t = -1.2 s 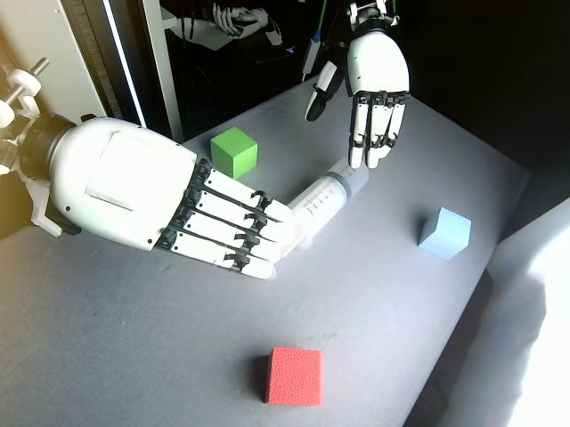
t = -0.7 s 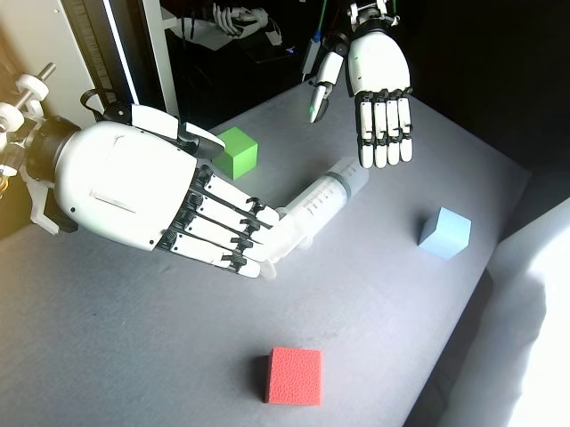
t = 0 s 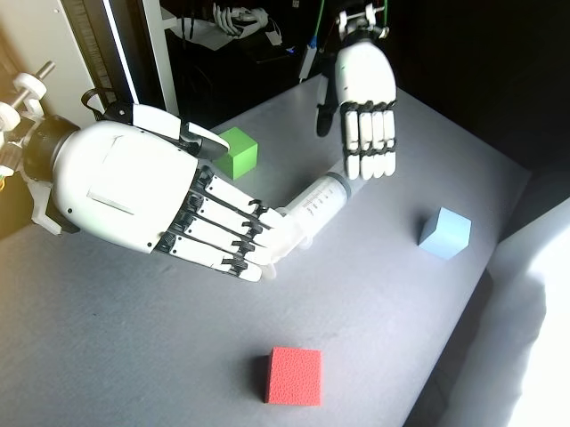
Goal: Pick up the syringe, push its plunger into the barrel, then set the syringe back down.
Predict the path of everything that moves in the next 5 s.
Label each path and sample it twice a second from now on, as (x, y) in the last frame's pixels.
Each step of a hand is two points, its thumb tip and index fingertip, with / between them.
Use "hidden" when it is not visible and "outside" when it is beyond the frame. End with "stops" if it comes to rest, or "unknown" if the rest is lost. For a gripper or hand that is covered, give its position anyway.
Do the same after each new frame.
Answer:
large translucent plastic syringe: (315, 210) (315, 210) (315, 210) (315, 210) (315, 210) (314, 208) (314, 204) (314, 200) (315, 198) (316, 197) (330, 194)
left robot hand: (228, 149)/(282, 220) (237, 152)/(282, 230) (240, 148)/(283, 225) (242, 147)/(283, 227) (241, 148)/(281, 229) (240, 149)/(281, 231) (242, 148)/(287, 234) (245, 148)/(294, 236) (252, 154)/(292, 242) (260, 163)/(288, 249) (279, 158)/(305, 245)
right robot hand: (322, 135)/(353, 178) (302, 157)/(338, 205) (297, 172)/(333, 220) (300, 183)/(335, 231) (306, 188)/(341, 232) (306, 186)/(339, 224) (307, 180)/(341, 218) (308, 175)/(343, 212) (309, 171)/(347, 208) (311, 168)/(350, 206) (318, 167)/(361, 204)

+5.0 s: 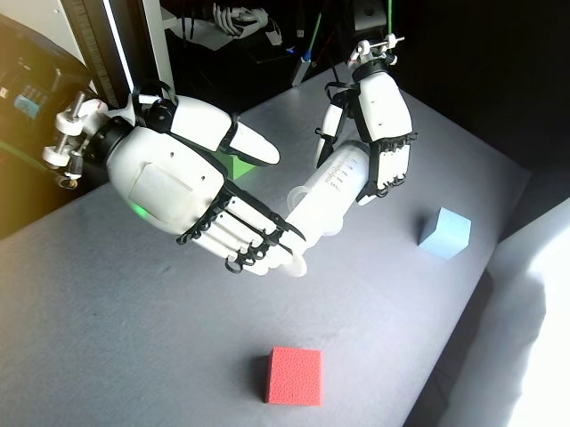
large translucent plastic syringe: (330, 194) (339, 185) (349, 176) (344, 176) (326, 175) (319, 184) (316, 191) (313, 193) (313, 195) (315, 199) (317, 199)
left robot hand: (279, 158)/(305, 245) (297, 136)/(326, 220) (316, 114)/(346, 195) (306, 104)/(339, 186) (267, 115)/(315, 185) (236, 157)/(291, 221) (218, 187)/(276, 249) (216, 189)/(274, 248) (216, 188)/(274, 246) (219, 184)/(280, 242) (217, 187)/(289, 237)
right robot hand: (318, 167)/(361, 204) (320, 166)/(364, 202) (323, 166)/(366, 200) (318, 163)/(359, 201) (306, 161)/(341, 203) (307, 169)/(337, 209) (307, 176)/(335, 213) (305, 177)/(335, 216) (304, 179)/(340, 221) (300, 178)/(352, 223) (298, 168)/(356, 218)

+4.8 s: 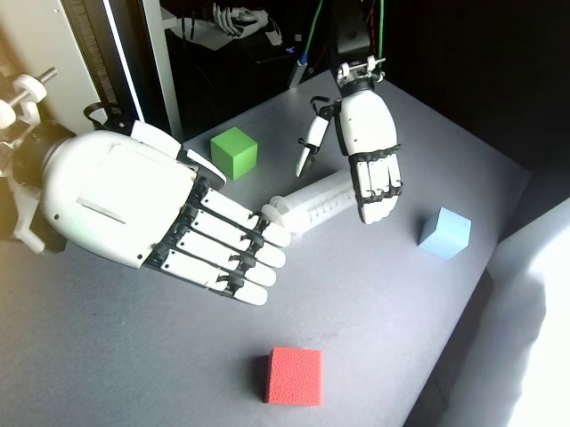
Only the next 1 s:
left robot hand: (224, 182)/(289, 239) (206, 193)/(289, 233) (223, 182)/(255, 189)
right robot hand: (298, 175)/(368, 222) (297, 158)/(338, 212) (297, 137)/(322, 189)

